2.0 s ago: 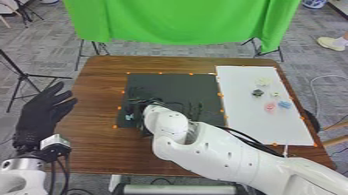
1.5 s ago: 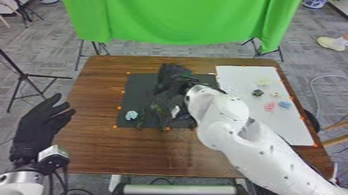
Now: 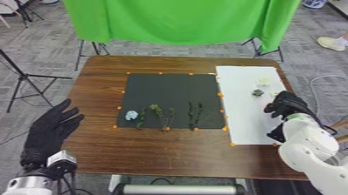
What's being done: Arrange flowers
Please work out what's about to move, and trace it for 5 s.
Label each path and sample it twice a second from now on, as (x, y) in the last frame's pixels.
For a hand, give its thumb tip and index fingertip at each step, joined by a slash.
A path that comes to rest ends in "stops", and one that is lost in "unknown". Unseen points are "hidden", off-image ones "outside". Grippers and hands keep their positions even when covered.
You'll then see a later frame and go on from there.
left black-gloved robot hand: (69, 101)/(77, 110) (70, 99)/(78, 108) (71, 98)/(79, 107) (72, 97)/(80, 106) (73, 97)/(82, 106) (73, 97)/(82, 106) (70, 98)/(78, 107) (71, 94)/(79, 103) (85, 88)/(92, 97) (96, 86)/(102, 95) (99, 87)/(105, 97)
right black-gloved robot hand: (272, 115)/(265, 111) (272, 114)/(266, 109) (270, 111)/(265, 106) (269, 112)/(264, 108) (267, 113)/(264, 109) (264, 114)/(262, 110) (239, 93)/(233, 87) (180, 93)/(176, 87) (148, 96)/(145, 91) (142, 99)/(140, 95) (141, 103)/(138, 99)

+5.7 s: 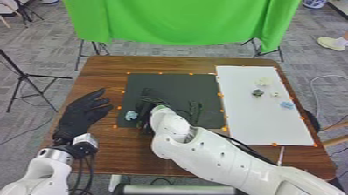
left black-gloved robot hand: (103, 90)/(108, 100) (98, 93)/(104, 103) (70, 89)/(78, 97) (68, 103)/(76, 113) (66, 104)/(75, 113) (69, 104)/(77, 113) (70, 103)/(78, 112) stops
right black-gloved robot hand: (140, 108)/(136, 105) (137, 108)/(129, 101) (129, 89)/(123, 81) (183, 78)/(166, 71) (246, 91)/(232, 86) (277, 102)/(269, 101) (280, 105)/(276, 101) (281, 108)/(282, 101) (280, 112)/(279, 104) (276, 111)/(274, 104) (247, 101)/(244, 96)

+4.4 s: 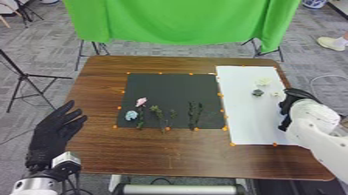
blue flower head: hidden hidden hidden (170, 105) (152, 115) (151, 114) hidden hidden hidden (156, 112) (156, 112)
left black-gloved robot hand: (73, 102)/(80, 112) (72, 102)/(80, 112) (72, 102)/(79, 111) (73, 99)/(80, 109) (72, 96)/(80, 105) (73, 95)/(81, 104) (75, 94)/(83, 103) (77, 94)/(84, 103) (77, 95)/(85, 104) stops
right black-gloved robot hand: (282, 113)/(281, 105) (253, 103)/(250, 98) (219, 97)/(215, 93) (173, 108)/(170, 103) (154, 117)/(150, 112) (153, 113)/(148, 108) (160, 108)/(155, 103) (161, 108)/(157, 103) (160, 110)/(156, 105) (159, 113)/(154, 107) (169, 107)/(162, 100)

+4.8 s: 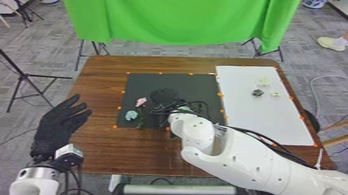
right black-gloved robot hand: (159, 113)/(152, 106) (185, 98)/(177, 92) (213, 90)/(206, 86) (227, 97)/(222, 93) (260, 96)/(255, 92) (258, 98)/(253, 94) (256, 100)/(252, 96) (251, 101)/(248, 96) (236, 96)/(232, 91) (207, 97)/(203, 92) (182, 107)/(178, 103)

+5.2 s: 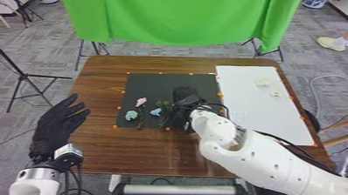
right black-gloved robot hand: (178, 111)/(175, 107) (173, 113)/(169, 108) (176, 114)/(172, 109) (176, 114)/(171, 108) (199, 108)/(193, 103) (227, 100)/(221, 95) (256, 92)/(250, 88) (269, 96)/(264, 92) (273, 99)/(270, 93) (273, 100)/(270, 94) (269, 103)/(267, 97)

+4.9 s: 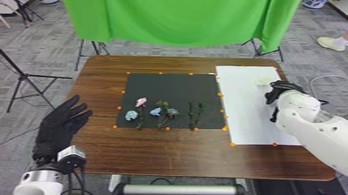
right black-gloved robot hand: (269, 102)/(267, 96) (270, 103)/(268, 97) (254, 99)/(252, 92) (238, 94)/(235, 87) (222, 89)/(219, 82) (213, 96)/(209, 90) (203, 103)/(199, 97) (194, 108)/(190, 103) stops

